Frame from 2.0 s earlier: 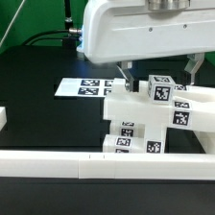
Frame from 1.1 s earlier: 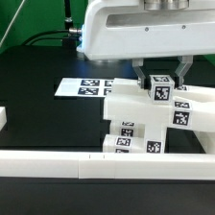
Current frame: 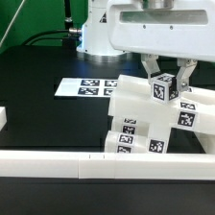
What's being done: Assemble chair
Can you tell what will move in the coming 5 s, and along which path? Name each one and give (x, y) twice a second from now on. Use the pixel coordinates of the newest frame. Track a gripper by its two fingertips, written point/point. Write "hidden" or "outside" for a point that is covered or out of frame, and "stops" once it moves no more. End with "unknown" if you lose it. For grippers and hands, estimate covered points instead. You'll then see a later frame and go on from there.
white tagged cube nut: (165, 88) (165, 89) (166, 90) (167, 91) (167, 91) (167, 91) (167, 91) (166, 91) (169, 91) (172, 92) (174, 93)
white chair assembly: (169, 114) (169, 115) (170, 115) (170, 116) (170, 116) (170, 116) (170, 116) (170, 116) (173, 117) (176, 117) (176, 117)
gripper: (161, 86)/(176, 89) (162, 87)/(172, 91) (160, 85)/(176, 93) (150, 86)/(185, 92) (143, 86)/(190, 89) (141, 89)/(189, 88) (150, 90)/(177, 88) (154, 90)/(174, 89) (160, 89)/(181, 90) (164, 88)/(182, 91) (168, 88)/(181, 92)

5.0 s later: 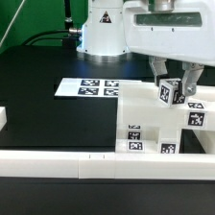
white tagged cube nut: (174, 93) (174, 93) (174, 93) (174, 93) (174, 93) (173, 92) (176, 92) (178, 93) (185, 93) (189, 93) (190, 93)
white chair assembly: (176, 117) (176, 117) (176, 117) (176, 117) (176, 117) (175, 117) (180, 117) (182, 117) (187, 117) (189, 117) (189, 117)
gripper: (168, 88)/(181, 92) (155, 88)/(194, 94) (149, 89)/(197, 92) (148, 92)/(197, 91) (153, 93)/(190, 91) (162, 92)/(183, 91) (166, 91)/(187, 92) (167, 91)/(187, 93) (178, 89)/(190, 93) (180, 89)/(197, 95) (171, 89)/(207, 97)

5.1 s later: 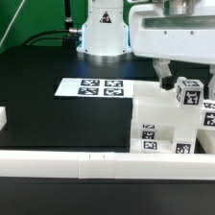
gripper: (170, 90)/(209, 97) (165, 91)/(213, 94) (165, 93)/(213, 93) (175, 95)/(201, 94) (178, 94)/(199, 95) (181, 94)/(200, 97) (187, 94)/(199, 98) (182, 91)/(207, 99) (172, 92)/outside (172, 93)/outside (171, 97)/outside

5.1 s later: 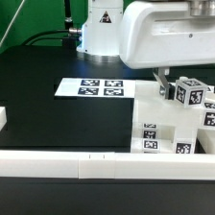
gripper: (172, 98)/outside (184, 98)/(204, 97) (182, 98)/(203, 98) (182, 96)/(204, 99) (175, 88)/outside (175, 80)/outside (182, 67)/outside (176, 57)/outside (164, 59)/(203, 57) (156, 66)/(193, 64) (134, 78)/(168, 76)

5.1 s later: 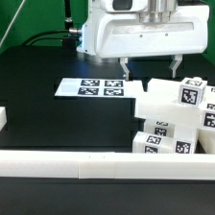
white tagged cube nut: hidden hidden hidden hidden hidden hidden hidden (168, 56) (186, 53) (200, 60) (200, 66)
gripper: (132, 80)/(166, 78) (136, 86)/(170, 83) (140, 89)/(173, 86) (144, 94)/(176, 91) (140, 102)/(171, 100) (147, 105)/(160, 104) (147, 88)/(161, 86) (162, 51)/(179, 49) (168, 52)/(184, 50) (190, 65)/(206, 63) (189, 69)/(205, 67)

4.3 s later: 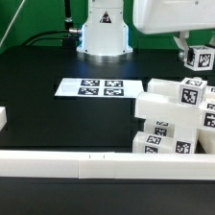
white tagged cube nut: (192, 92) (192, 92) (192, 92) (192, 92) (191, 93) (191, 93) (190, 92) (185, 91) (179, 87) (167, 82) (159, 81)
white chair assembly: (192, 116) (192, 116) (192, 116) (191, 116) (190, 116) (190, 116) (190, 116) (188, 115) (185, 113) (181, 111) (177, 111)
white tagged cube nut: (200, 58) (200, 64) (200, 69) (200, 73) (198, 75) (198, 75) (197, 75) (196, 74) (198, 74) (200, 74) (193, 73)
gripper: (189, 58)/(205, 56) (189, 69)/(205, 67) (190, 69)/(206, 67) (188, 75)/(205, 73) (186, 77)/(203, 75) (186, 77)/(203, 75) (186, 76)/(205, 76) (189, 75)/(207, 77) (194, 74)/(207, 77) (201, 73)/(209, 78) (189, 73)/outside

